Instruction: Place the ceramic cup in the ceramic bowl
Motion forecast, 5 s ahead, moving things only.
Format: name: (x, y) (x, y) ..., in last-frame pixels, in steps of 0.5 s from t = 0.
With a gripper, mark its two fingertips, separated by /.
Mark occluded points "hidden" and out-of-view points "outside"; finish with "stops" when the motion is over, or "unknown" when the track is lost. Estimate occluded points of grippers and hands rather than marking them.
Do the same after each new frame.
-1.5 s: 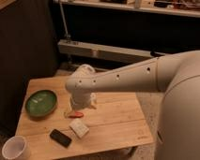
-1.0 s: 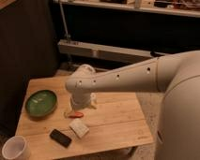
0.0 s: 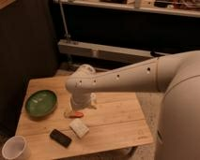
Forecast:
robot's right gripper: (67, 115)/(92, 107) (67, 115)/(92, 107) (67, 115)/(92, 107) (67, 115)/(92, 107) (67, 118)/(92, 109) (68, 121)/(92, 113) (69, 124)/(93, 116) (71, 127)/(95, 118) (73, 127)/(96, 119) (75, 126)/(95, 120) (78, 125)/(93, 120)

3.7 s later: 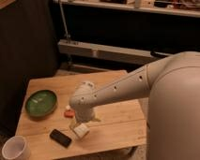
robot's right gripper: (73, 127)/(96, 119) (74, 127)/(97, 119) (77, 126)/(94, 120) (80, 124)/(89, 121) (82, 119)/(84, 118) (71, 117)/(73, 116) (66, 115)/(68, 114) (62, 118)/(64, 117) (62, 119)/(64, 118) (60, 122)/(62, 120) (57, 124)/(61, 122)

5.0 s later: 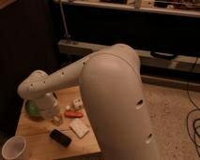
robot's right gripper: (57, 124)/(61, 122) (46, 128)/(63, 118) (31, 134)/(55, 118) (16, 144)/(42, 126) (15, 146)/(40, 127) (14, 146)/(41, 128) (16, 146)/(42, 128) (17, 147)/(42, 130) (18, 148)/(43, 130) (19, 148)/(43, 131) (23, 146)/(41, 133)

